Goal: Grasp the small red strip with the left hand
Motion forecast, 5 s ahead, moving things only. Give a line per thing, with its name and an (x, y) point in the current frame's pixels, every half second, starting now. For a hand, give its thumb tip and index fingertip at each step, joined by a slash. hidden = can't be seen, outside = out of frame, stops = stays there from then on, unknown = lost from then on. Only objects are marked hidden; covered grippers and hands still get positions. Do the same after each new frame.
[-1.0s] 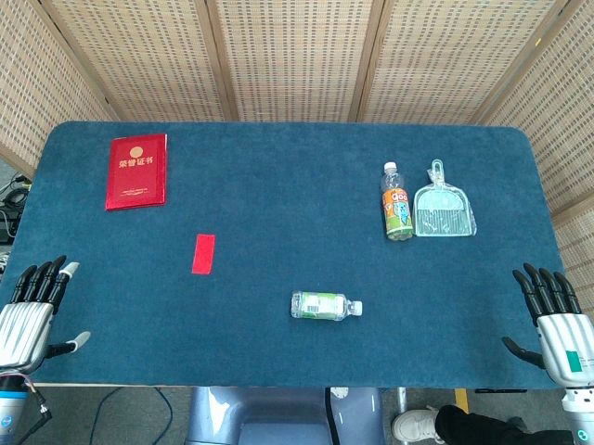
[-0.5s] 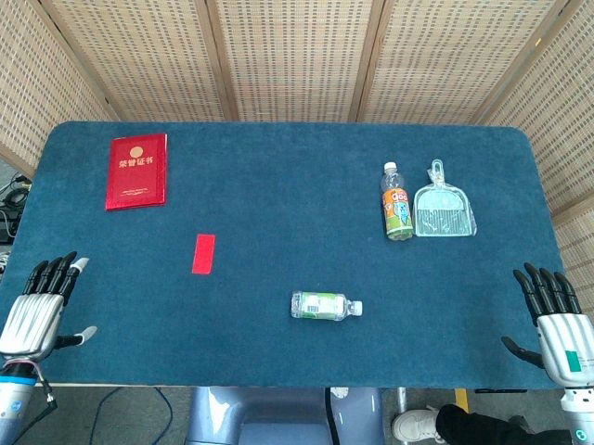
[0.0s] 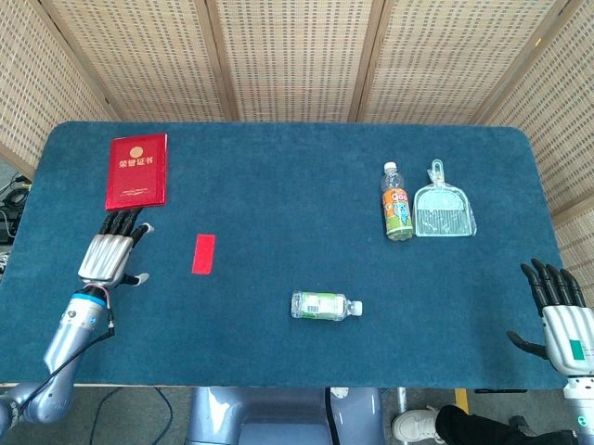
left robot hand: (147, 275)/(152, 229) (184, 275)/(189, 240) (197, 277)/(203, 245) (200, 275)/(205, 244) (199, 249)/(202, 221) (195, 276)/(198, 258) (198, 276)/(200, 260) (198, 274)/(201, 259) (200, 273)/(202, 260) (200, 272)/(199, 262) (200, 271)/(197, 264)

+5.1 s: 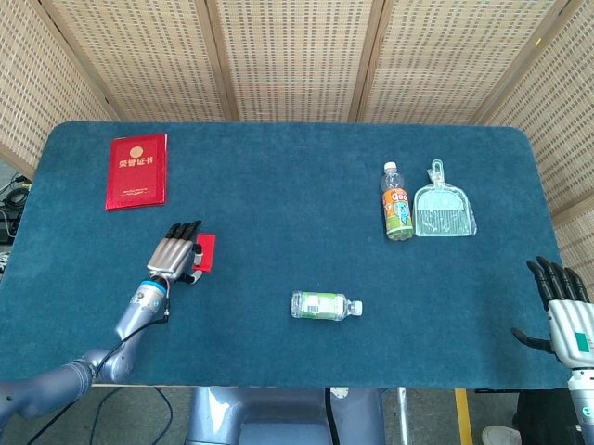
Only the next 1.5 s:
small red strip: (203, 252) (204, 249) (204, 248) (216, 211)
left robot hand: (200, 271)/(197, 264) (198, 263)/(196, 260) (199, 258)/(196, 254) (208, 214)/(206, 210)

